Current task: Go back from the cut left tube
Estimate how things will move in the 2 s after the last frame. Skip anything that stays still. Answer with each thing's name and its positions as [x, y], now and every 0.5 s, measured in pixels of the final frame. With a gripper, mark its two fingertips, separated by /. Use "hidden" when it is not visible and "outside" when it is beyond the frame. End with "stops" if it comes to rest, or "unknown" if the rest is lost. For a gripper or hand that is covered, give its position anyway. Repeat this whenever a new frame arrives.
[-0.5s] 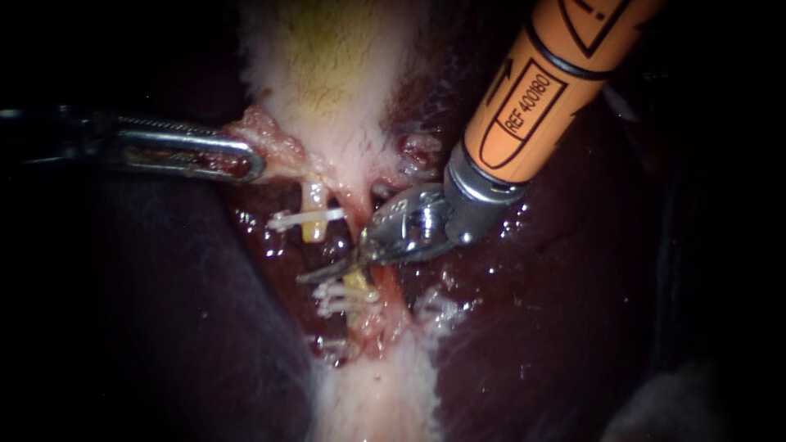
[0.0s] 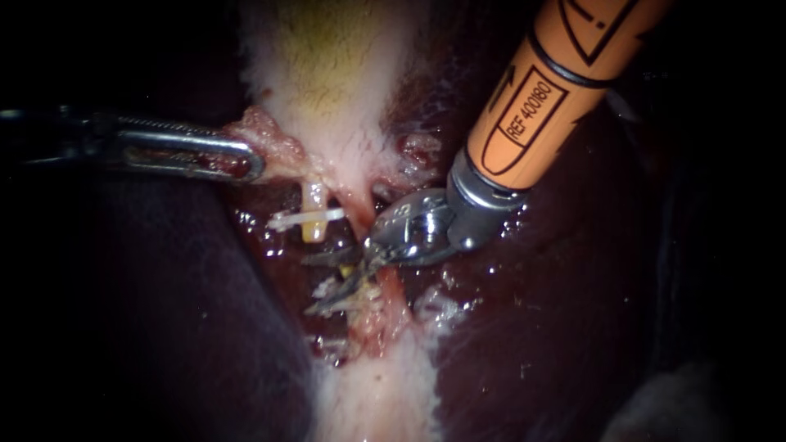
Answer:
left gripper: [264, 167]/[254, 151] [263, 167]/[253, 151] [262, 166]/[252, 150] [275, 169]/[266, 153] [284, 171]/[275, 155]
right gripper: [301, 260]/[306, 312] [334, 257]/[341, 319] [448, 227]/[451, 296] [456, 226]/[458, 294] [461, 226]/[463, 293]

